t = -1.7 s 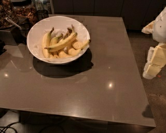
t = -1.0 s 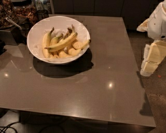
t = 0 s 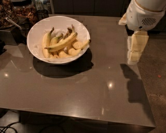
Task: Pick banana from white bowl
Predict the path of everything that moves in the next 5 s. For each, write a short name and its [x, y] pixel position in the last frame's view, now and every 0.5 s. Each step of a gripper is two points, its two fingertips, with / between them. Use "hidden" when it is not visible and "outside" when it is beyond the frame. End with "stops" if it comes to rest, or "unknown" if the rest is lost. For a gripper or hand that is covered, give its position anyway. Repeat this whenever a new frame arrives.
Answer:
robot gripper: [132, 64]/[119, 24] [132, 61]/[120, 21] [132, 61]/[119, 19] [120, 52]/[107, 14] [109, 46]/[97, 11] [99, 41]/[88, 8] [89, 36]/[79, 6] [81, 38]/[72, 11] [75, 41]/[70, 17] [72, 43]/[68, 22] [68, 43]/[64, 25]

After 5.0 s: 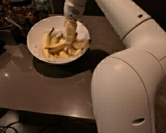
yellow banana: [62, 44] [62, 44] [62, 44] [62, 44] [62, 44] [62, 44] [64, 44] [68, 43] [69, 42] [67, 39] [66, 38]
robot gripper: [68, 43]/[64, 25] [64, 44]/[61, 27] [62, 46]/[59, 31] [61, 49]/[59, 34] [61, 49]/[60, 39] [61, 49]/[60, 41] [63, 48]/[63, 41] [68, 47]/[67, 40] [69, 46]/[68, 39] [67, 43]/[66, 36] [66, 42]/[65, 36]

